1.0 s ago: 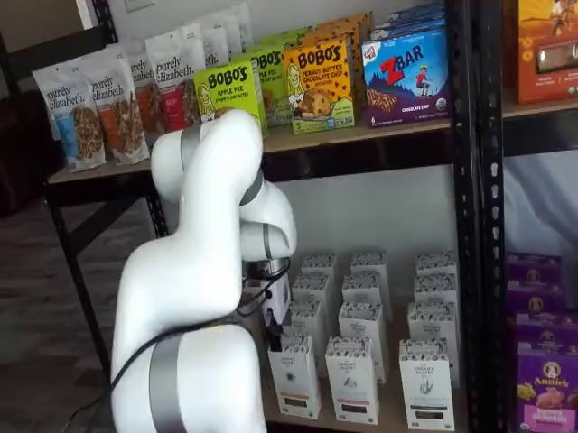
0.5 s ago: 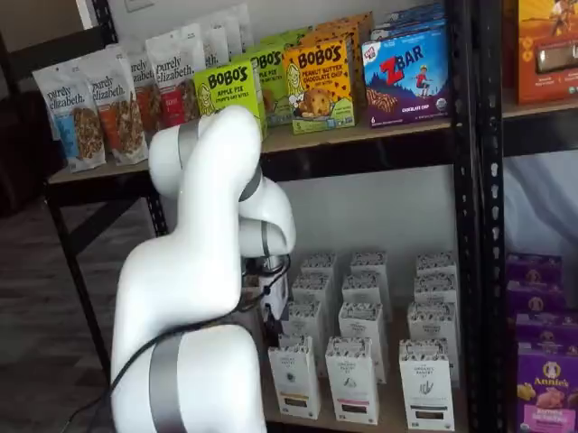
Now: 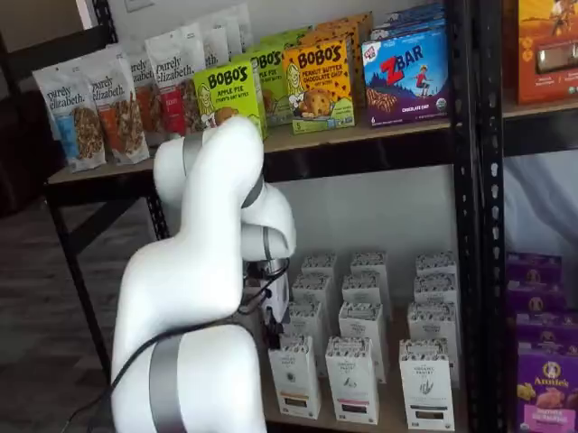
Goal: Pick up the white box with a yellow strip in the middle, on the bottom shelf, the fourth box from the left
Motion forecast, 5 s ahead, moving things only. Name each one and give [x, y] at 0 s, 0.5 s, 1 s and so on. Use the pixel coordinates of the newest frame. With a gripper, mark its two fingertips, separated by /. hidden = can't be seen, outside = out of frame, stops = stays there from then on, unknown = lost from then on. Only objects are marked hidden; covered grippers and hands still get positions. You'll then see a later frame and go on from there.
gripper: [275, 339]/[284, 315] [279, 340]/[287, 316] [282, 340]/[291, 317] [284, 344]/[291, 321] [286, 350]/[294, 327] [287, 357]/[295, 334] [288, 359]/[296, 335] [286, 359]/[293, 337] [285, 358]/[291, 338] [284, 356]/[289, 341] [283, 355]/[287, 343]

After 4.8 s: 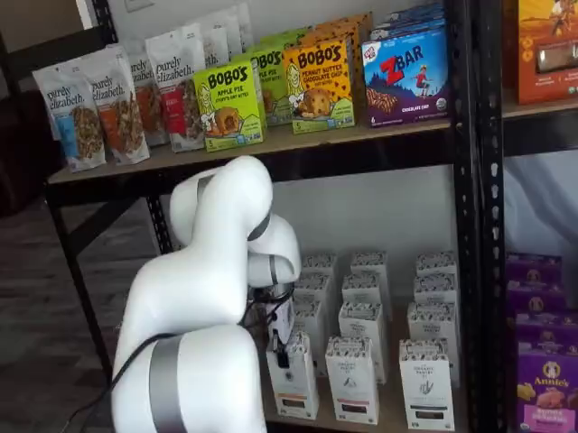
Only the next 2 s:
white box with yellow strip: [293, 375] [291, 374] [286, 381] [280, 388] [269, 392]
gripper: [284, 355]/[288, 343] [281, 355]/[285, 342] [274, 359]/[279, 346] [267, 367]/[272, 352] [255, 370]/[261, 354]

